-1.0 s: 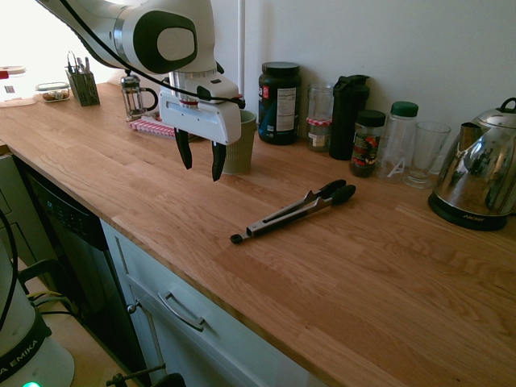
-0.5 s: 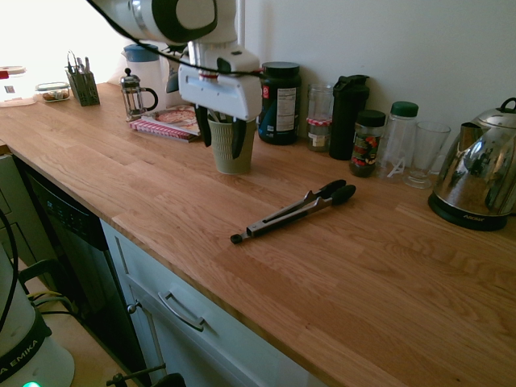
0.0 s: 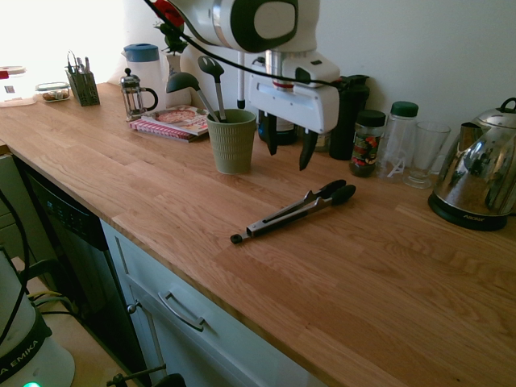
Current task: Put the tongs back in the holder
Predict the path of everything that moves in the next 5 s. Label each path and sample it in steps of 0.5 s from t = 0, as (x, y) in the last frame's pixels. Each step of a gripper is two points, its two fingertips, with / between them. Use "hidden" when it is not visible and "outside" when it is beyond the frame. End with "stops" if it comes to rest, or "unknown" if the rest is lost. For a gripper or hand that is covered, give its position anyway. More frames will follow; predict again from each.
metal tongs with black tips: (297, 210) (297, 210) (297, 210) (297, 209) (294, 209) (294, 206) (298, 184) (275, 84) (250, 45) (240, 43) (250, 66)
gripper: (300, 163)/(272, 150) (322, 188)/(297, 173) (325, 200)/(301, 184) (325, 200)/(300, 184) (320, 198)/(306, 189) (317, 197)/(311, 193) (314, 168)/(313, 167) (296, 73)/(294, 72) (246, 13)/(244, 13) (241, 22)/(239, 22) (259, 42)/(257, 42)

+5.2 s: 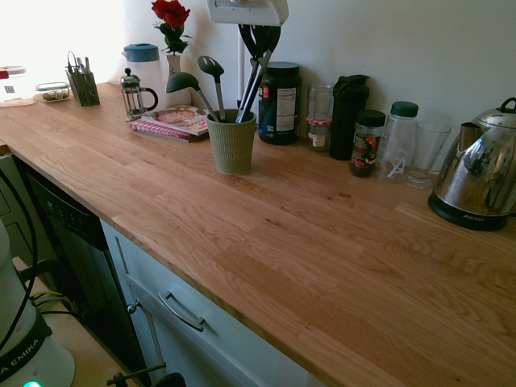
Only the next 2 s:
metal tongs with black tips: (256, 78) (254, 87) (252, 95) stops
gripper: (259, 53)/(258, 53) (256, 76)/(255, 76) (249, 76)/(248, 76) (248, 69)/(236, 67) (222, 69)/(198, 68)

